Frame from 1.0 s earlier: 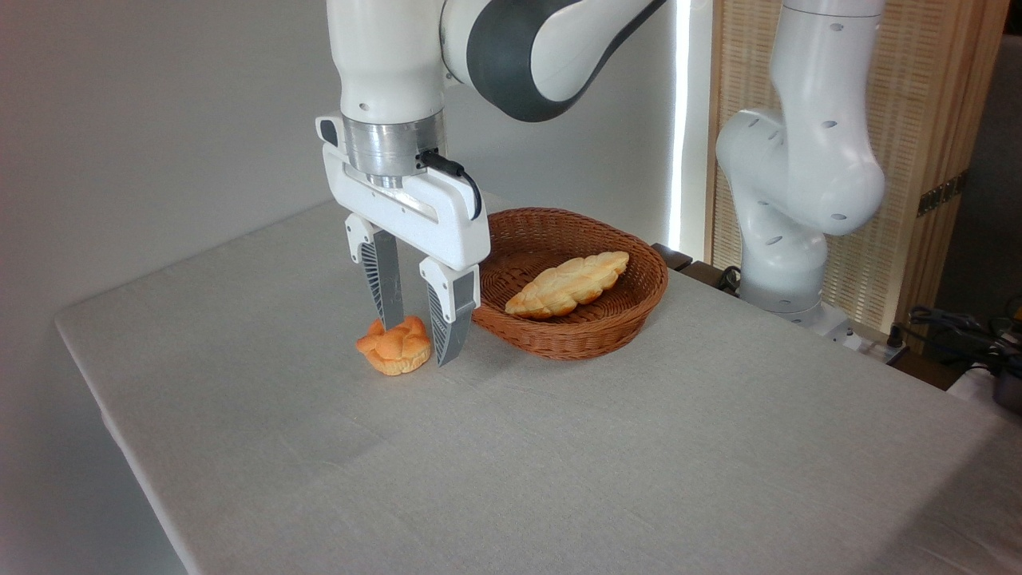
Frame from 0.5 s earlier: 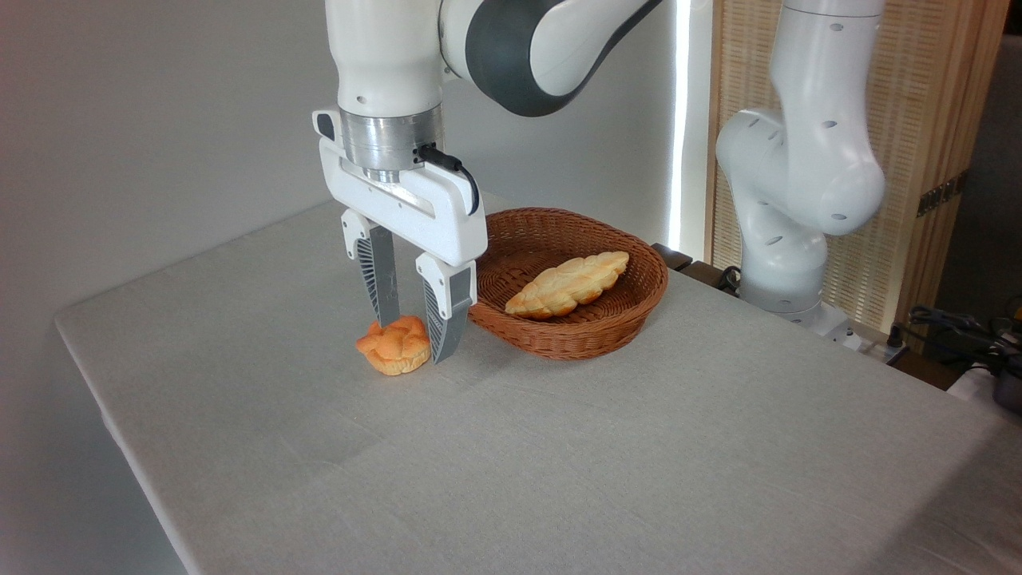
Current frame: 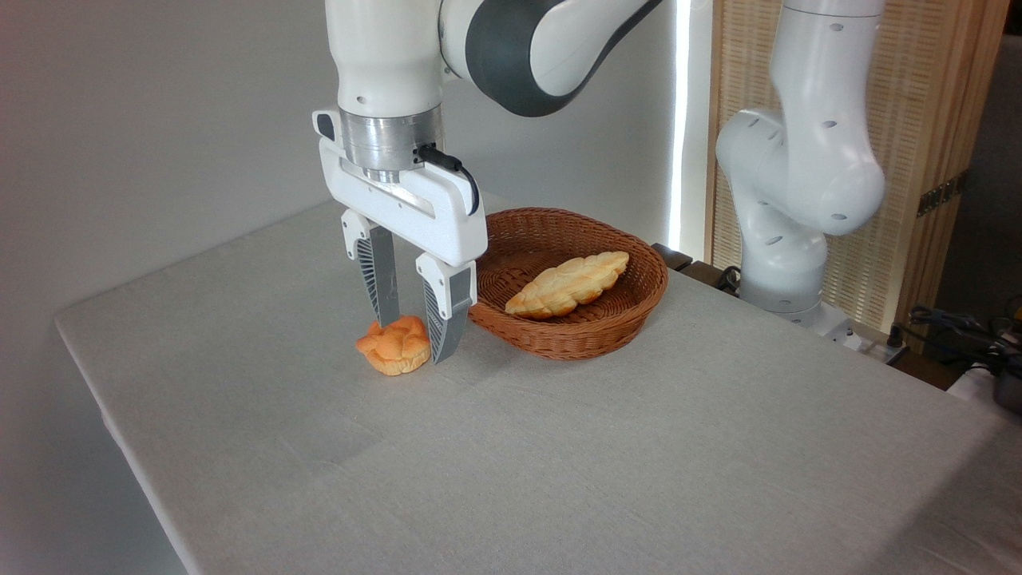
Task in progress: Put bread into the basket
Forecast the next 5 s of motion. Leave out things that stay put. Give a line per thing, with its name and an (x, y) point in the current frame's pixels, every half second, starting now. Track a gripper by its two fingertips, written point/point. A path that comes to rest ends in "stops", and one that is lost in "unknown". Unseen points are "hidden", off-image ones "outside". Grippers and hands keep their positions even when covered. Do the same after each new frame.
robot gripper: (390, 331)/(439, 363) (390, 331)/(439, 363) (390, 331)/(439, 363) (389, 330)/(438, 363) (388, 329)/(433, 363) (387, 328)/(427, 363) (380, 303)/(414, 339) (388, 316)/(412, 347) (386, 327)/(409, 356) (381, 327)/(399, 351) (376, 326)/(389, 346)

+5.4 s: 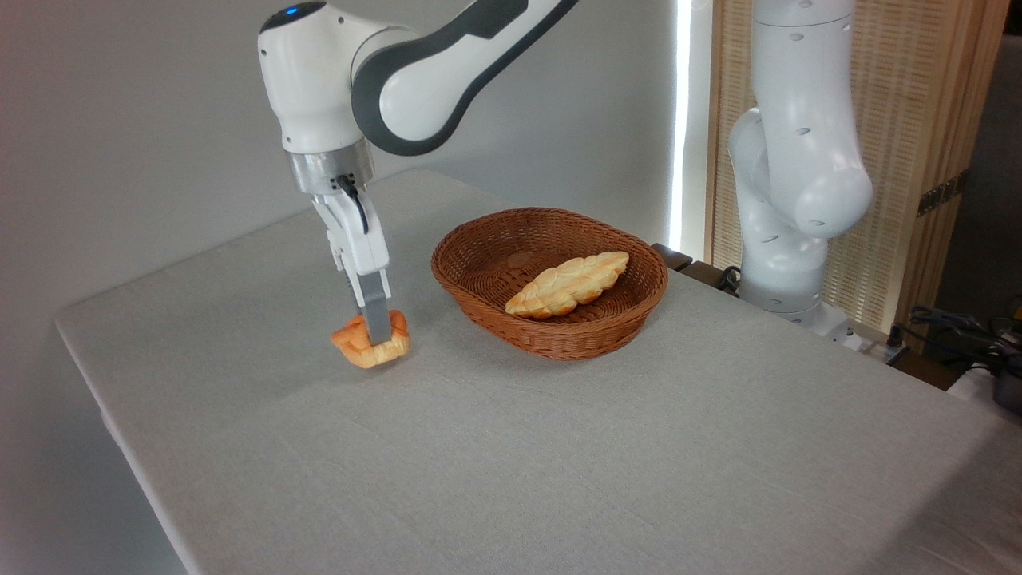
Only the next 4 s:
round orange bread bun: (372, 339) (373, 281) (440, 248) (487, 234) (501, 243) (504, 280) (485, 265) (474, 256) (474, 256)
robot gripper: (372, 326)/(382, 342) (368, 265)/(385, 283) (430, 234)/(451, 251) (476, 224)/(499, 240) (488, 225)/(513, 242) (477, 225)/(507, 249) (435, 238)/(474, 266) (404, 262)/(451, 294) (394, 286)/(447, 321)

